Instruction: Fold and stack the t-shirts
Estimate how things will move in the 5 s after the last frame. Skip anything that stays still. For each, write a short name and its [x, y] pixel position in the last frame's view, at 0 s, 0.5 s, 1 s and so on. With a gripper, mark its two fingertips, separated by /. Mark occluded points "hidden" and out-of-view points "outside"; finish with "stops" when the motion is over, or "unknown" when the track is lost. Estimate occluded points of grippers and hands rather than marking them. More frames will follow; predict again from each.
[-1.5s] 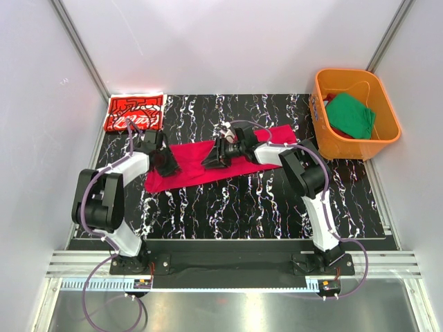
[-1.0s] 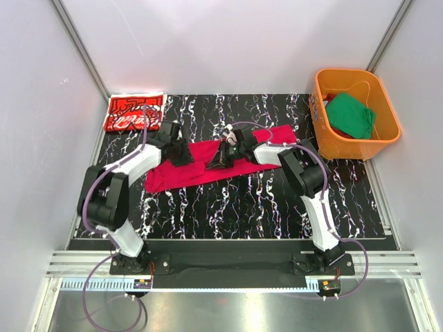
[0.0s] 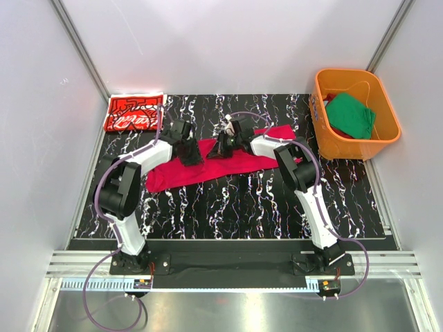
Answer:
robot's left gripper: [199, 163]/[203, 162] [204, 162]/[208, 161] [205, 162]/[209, 160] [205, 162]/[210, 161] [206, 163]/[210, 161] [205, 165]/[210, 163] [204, 169]/[208, 167] [190, 166]/[202, 163] [164, 184]/[175, 178] [157, 186]/[162, 182] [156, 182]/[162, 177]
robot's right gripper: [208, 157]/[208, 157] [211, 156]/[213, 157] [234, 159]/[238, 160] [237, 160]/[240, 160] [235, 149]/[238, 149] [240, 138]/[246, 138] [272, 144]/[280, 146] [273, 153]/[283, 155] [275, 160]/[286, 163] [273, 157]/[285, 161] [274, 155]/[286, 158]

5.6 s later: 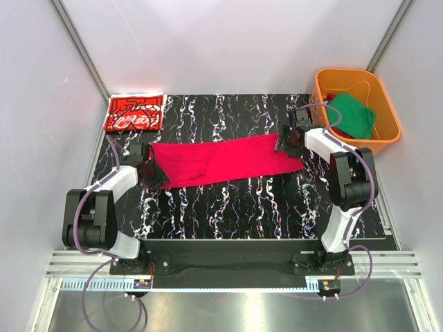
plain crimson t-shirt: [224, 162] [224, 162] [224, 162] [224, 162] [224, 162] [224, 161] [224, 161] [224, 165] [223, 173] [222, 178] [223, 174]
robot's left gripper: [165, 185]/[169, 181] [167, 181]/[167, 181] [168, 175]/[168, 175] [170, 173]/[170, 173] [169, 170]/[169, 170] [169, 166]/[169, 166] [164, 161]/[164, 161] [159, 183]/[159, 183] [155, 209]/[155, 209] [158, 217]/[158, 217] [161, 188]/[161, 187]
robot's right gripper: [277, 152]/[290, 156] [279, 148]/[292, 153] [288, 136]/[296, 140] [290, 138]/[297, 140] [291, 139]/[295, 141] [293, 138]/[293, 138] [299, 138]/[299, 138] [303, 162]/[303, 162] [307, 185]/[307, 185] [308, 192]/[308, 192] [303, 172]/[303, 172]

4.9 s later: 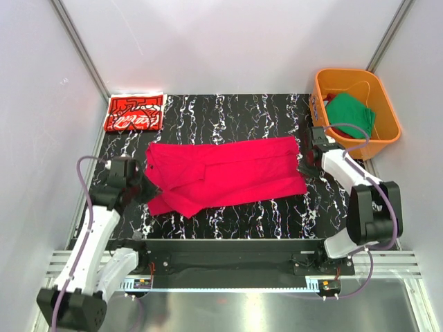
plain crimson t-shirt: [223, 174] [222, 171] [222, 168] [222, 168] [222, 167] [222, 167] stops
robot's left gripper: [161, 192]/[161, 192] [161, 173]/[161, 173] [160, 164]/[160, 164] [158, 164]/[158, 164] [157, 162]/[157, 162] [159, 162]/[159, 162] [158, 157]/[158, 157] [159, 158]/[159, 158] [163, 153]/[163, 153] [167, 147]/[167, 147] [166, 150]/[166, 150]
robot's right gripper: [304, 174]/[304, 174] [301, 162]/[301, 162] [300, 160]/[300, 160] [301, 157]/[301, 157] [300, 156]/[300, 156] stops

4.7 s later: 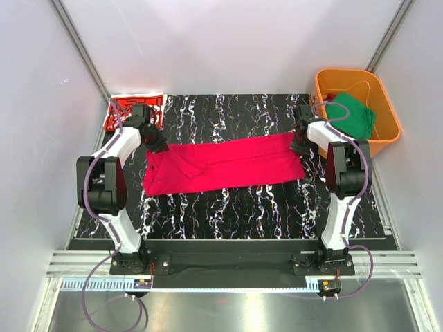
robot's left gripper: [167, 149]/[167, 149] [163, 151]/[163, 151] [163, 144]/[163, 144] [161, 154]/[161, 154] [160, 155]/[160, 155] [157, 155]/[157, 155] [157, 155]/[159, 153] [154, 159]/[162, 151] [158, 158]/[166, 151] [161, 162]/[167, 157] [162, 177]/[165, 175]
robot's right gripper: [299, 154]/[299, 154] [299, 154]/[299, 154] [298, 153]/[298, 153] [300, 154]/[300, 154] [301, 153]/[301, 153] [302, 153]/[302, 153] [293, 152]/[308, 158] [222, 141]/[234, 144] [192, 166]/[200, 171] [188, 161]/[195, 166] [188, 164]/[195, 169]

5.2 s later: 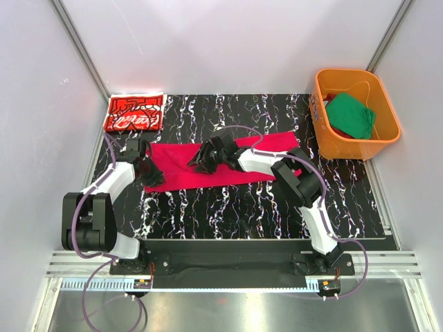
robot's left gripper: [162, 183]/[164, 181] [160, 184]/[162, 182] [158, 185]/[160, 184] [155, 188]/[157, 187] [154, 188]/[156, 186] [157, 153]/[166, 147] [161, 160]/[169, 155] [165, 159]/[165, 159] [162, 166]/[162, 166] [149, 166]/[162, 160] [164, 168]/[172, 163]
robot's right gripper: [188, 165]/[195, 170] [189, 169]/[196, 173] [191, 168]/[191, 168] [197, 171]/[197, 171] [198, 169]/[198, 169] [198, 167]/[198, 167] [197, 167]/[197, 167] [197, 168]/[197, 168] [200, 168]/[200, 168] [202, 170]/[205, 172] [203, 167]/[205, 168]

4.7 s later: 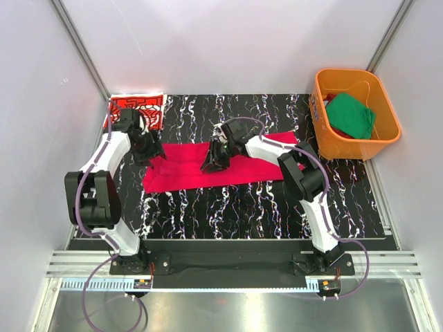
plain crimson t-shirt: [224, 163] [224, 163] [225, 163] [234, 160] [235, 160] [235, 162] [238, 169] [235, 173] [228, 174] [224, 176] [222, 169]
robot's left gripper: [152, 165]/[166, 158] [165, 174]/[173, 169] [158, 178]/[170, 172] [173, 172]/[192, 164] [186, 170]/[205, 158] [183, 169]/[201, 158] [188, 151]/[207, 147] [196, 135]/[214, 137] [190, 113]/[211, 113] [194, 154]/[214, 149] [197, 146]/[215, 140]
robot's right gripper: [202, 170]/[208, 172] [196, 161]/[197, 161] [201, 168]/[203, 169] [223, 152]/[240, 144] [246, 155]/[257, 142] [244, 156]/[258, 146] [243, 176]/[261, 168] [208, 188]/[229, 189] [228, 175]/[250, 172] [239, 184]/[260, 181] [242, 191]/[263, 187]

